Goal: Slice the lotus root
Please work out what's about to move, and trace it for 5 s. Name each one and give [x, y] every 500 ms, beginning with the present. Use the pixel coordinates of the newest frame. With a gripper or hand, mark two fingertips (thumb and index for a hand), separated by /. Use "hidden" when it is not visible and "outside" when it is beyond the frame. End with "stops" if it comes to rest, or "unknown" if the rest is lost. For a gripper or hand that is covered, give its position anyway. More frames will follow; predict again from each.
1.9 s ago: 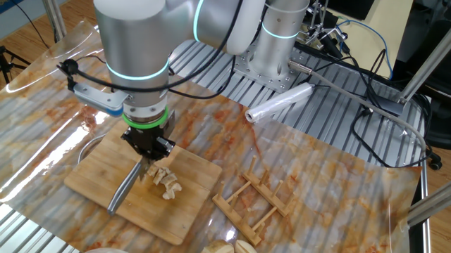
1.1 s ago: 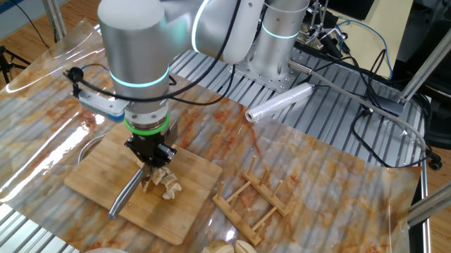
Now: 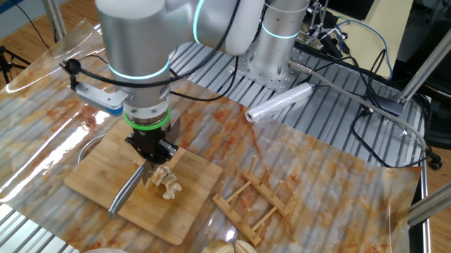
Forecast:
steel cleaver: [148, 164] [145, 161] [142, 159] [145, 163] [146, 163] [146, 161] [145, 159] [142, 156] [140, 156] [143, 155] [145, 159]
gripper: [155, 166]/[155, 166] [151, 161]/[150, 161] [149, 160]/[149, 160] [152, 161]/[151, 161] [153, 167]/[153, 167] [153, 167]/[153, 167] [152, 160]/[152, 160] [149, 157]/[148, 157] [148, 158]/[147, 157] [149, 156]/[149, 156] [152, 162]/[151, 162]

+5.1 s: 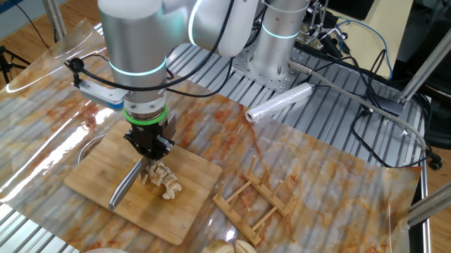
gripper: [153, 162]/[152, 162] [154, 163]/[154, 163] [153, 162]/[153, 162] [148, 157]/[148, 156] [147, 156]/[146, 156] [148, 161]/[148, 161] [148, 162]/[148, 161] [148, 161]/[148, 161] [147, 155]/[147, 155] [148, 164]/[148, 164] [149, 167]/[148, 166]

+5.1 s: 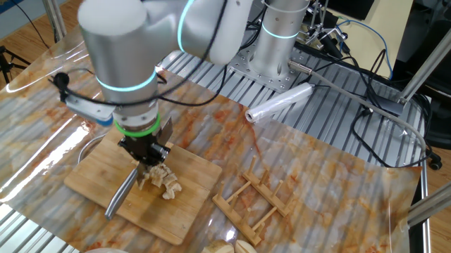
steel cleaver: [142, 165] [140, 161] [138, 155] [138, 156] [140, 160] [139, 160] [137, 157] [134, 154] [134, 154] [136, 156] [137, 159]
gripper: [149, 167]/[148, 167] [150, 162]/[149, 162] [145, 155]/[144, 154] [143, 155]/[143, 155] [146, 163]/[146, 163] [149, 165]/[148, 165] [149, 163]/[149, 163] [143, 155]/[143, 154] [141, 154]/[141, 154] [145, 160]/[145, 160] [145, 161]/[145, 161]

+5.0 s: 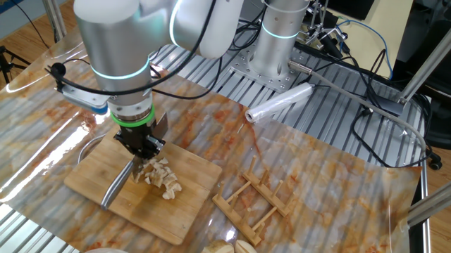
steel cleaver: [137, 159] [138, 160] [138, 159] [136, 157] [134, 154] [133, 154] [132, 155] [131, 156] [130, 158] stops
gripper: [145, 161]/[145, 161] [146, 163]/[146, 163] [145, 158]/[145, 158] [140, 154]/[140, 154] [140, 154]/[139, 154] [138, 154]/[138, 154] [138, 154]/[138, 154] [138, 158]/[137, 158] [140, 159]/[139, 159] [137, 162]/[137, 162] [132, 168]/[132, 168]

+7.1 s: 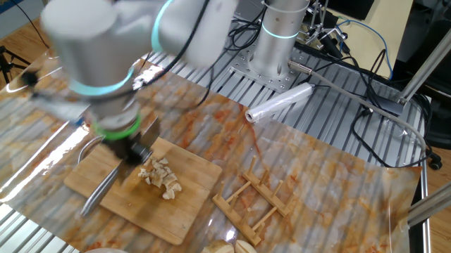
steel cleaver: [123, 165] [137, 150] [139, 148] [138, 152] [137, 154] [138, 155] [138, 155] [139, 156] [143, 158] [161, 166] [178, 173]
human hand: outside outside outside [104, 229]/[130, 204] [105, 203]/[132, 176] outside outside outside outside outside outside
gripper: [138, 159]/[137, 159] [144, 151]/[144, 151] [146, 150]/[146, 150] [146, 156]/[146, 156] [147, 158]/[147, 157] [145, 160]/[145, 160] [146, 160]/[145, 159] [147, 158]/[147, 158] [149, 161]/[149, 161] [171, 172]/[171, 172] [190, 179]/[189, 179]

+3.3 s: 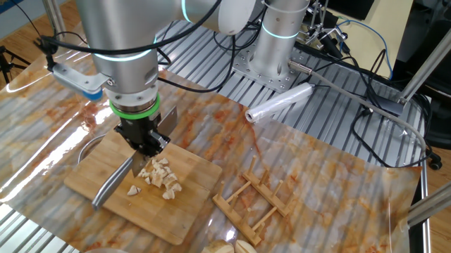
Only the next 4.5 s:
steel cleaver: [138, 156] [140, 157] [154, 163] [171, 170] [185, 176] [184, 177] [173, 171] [179, 176] [183, 184] [185, 183]
gripper: [147, 158]/[147, 158] [148, 160]/[147, 160] [160, 168]/[160, 168] [184, 177]/[184, 177] [194, 179]/[194, 179] [192, 178]/[192, 178] [181, 174]/[180, 174] [191, 185]/[191, 185] stops

